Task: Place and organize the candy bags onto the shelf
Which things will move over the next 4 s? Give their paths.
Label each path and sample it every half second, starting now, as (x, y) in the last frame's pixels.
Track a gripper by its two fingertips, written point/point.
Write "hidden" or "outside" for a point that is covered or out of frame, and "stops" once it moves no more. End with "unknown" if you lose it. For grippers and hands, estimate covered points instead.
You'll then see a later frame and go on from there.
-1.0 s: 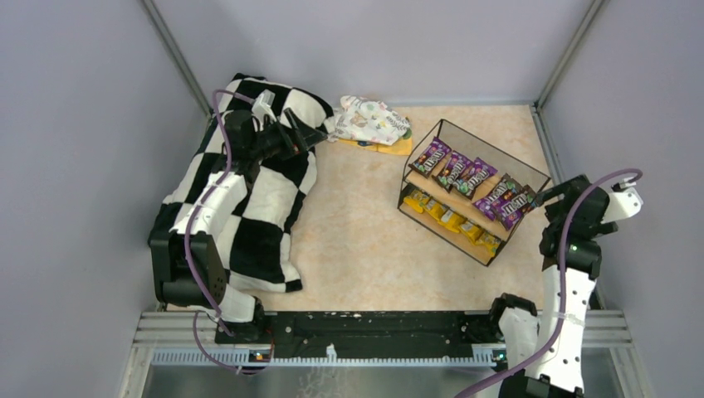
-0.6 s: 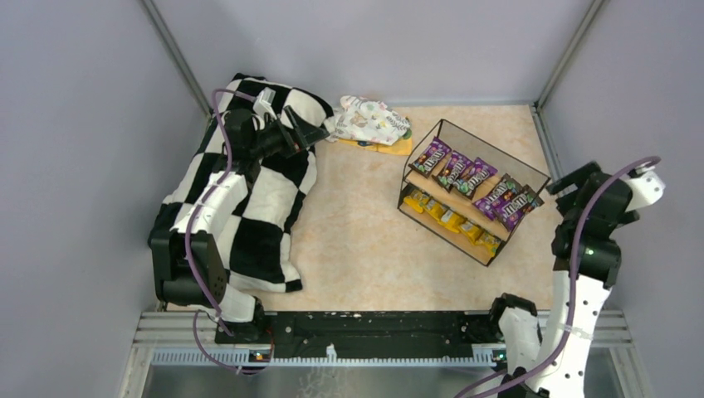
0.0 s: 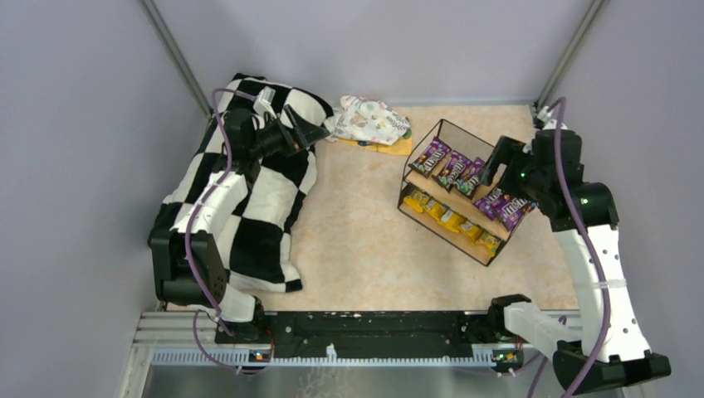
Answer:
robot's left gripper: (315, 140)/(328, 131) (315, 141)/(329, 132) (315, 142)/(329, 133) (315, 142)/(329, 133) (315, 142)/(329, 133) (315, 142)/(329, 133) (317, 136)/(333, 134) (298, 104)/(319, 124) (231, 116)/(262, 155)
robot's right gripper: (481, 172)/(510, 182) (474, 185)/(505, 193) (489, 188)/(508, 196) (485, 188)/(501, 195) (479, 185)/(494, 192) (479, 167)/(508, 177) (492, 143)/(529, 146) (540, 155)/(584, 149) (560, 172)/(610, 166)

